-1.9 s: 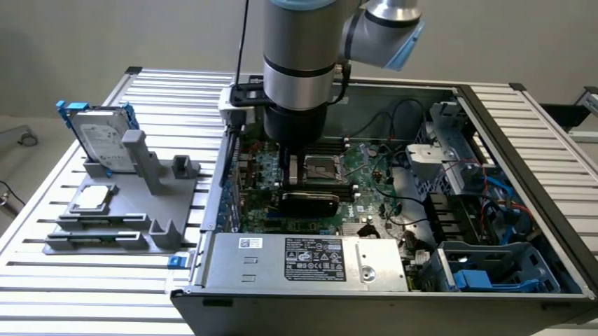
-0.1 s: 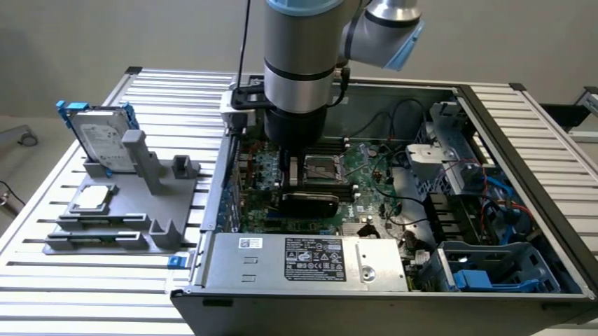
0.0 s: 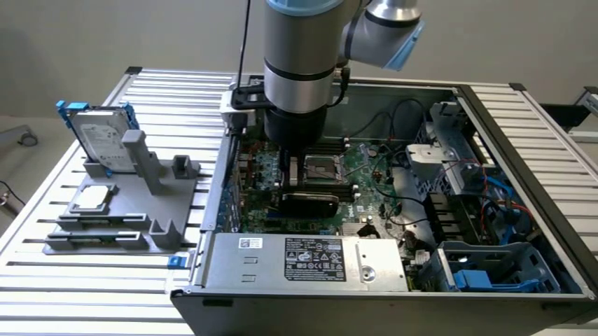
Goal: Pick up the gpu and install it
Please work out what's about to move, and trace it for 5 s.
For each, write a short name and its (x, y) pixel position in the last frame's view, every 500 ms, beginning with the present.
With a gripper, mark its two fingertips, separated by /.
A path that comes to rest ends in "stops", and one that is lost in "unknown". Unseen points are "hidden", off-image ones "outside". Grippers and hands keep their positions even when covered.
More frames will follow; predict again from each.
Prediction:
gripper: (288, 189)/(288, 189) (288, 189)/(289, 190) (289, 188)/(289, 188) (288, 183)/(288, 184) (287, 183)/(287, 184) (285, 183)/(285, 183) (280, 183)/(280, 183) (274, 183)/(274, 183) (269, 183)/(269, 183) (267, 181)/(267, 181) (264, 180)/(264, 180)

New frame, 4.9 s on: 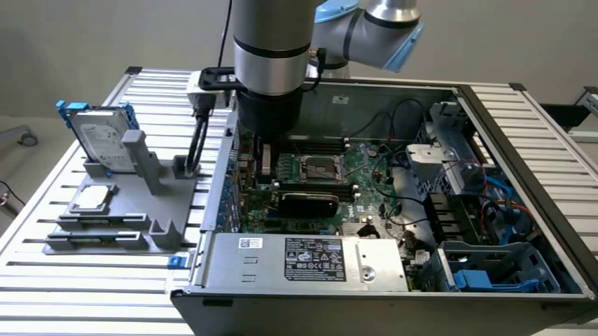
gripper: (265, 180)/(265, 180) (262, 181)/(262, 181) (258, 182)/(258, 182) (253, 182)/(253, 182) (251, 181)/(251, 181) (250, 180)/(250, 181) stops

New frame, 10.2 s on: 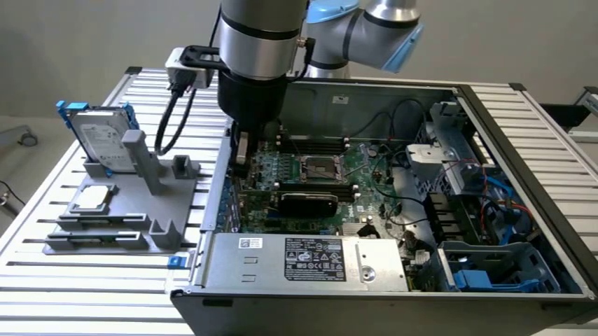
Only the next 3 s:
gripper: (241, 173)/(241, 174) (249, 173)/(249, 173) (258, 172)/(258, 173) (268, 171)/(268, 172) (279, 170)/(279, 171) (288, 170)/(288, 171) (296, 171)/(296, 171)

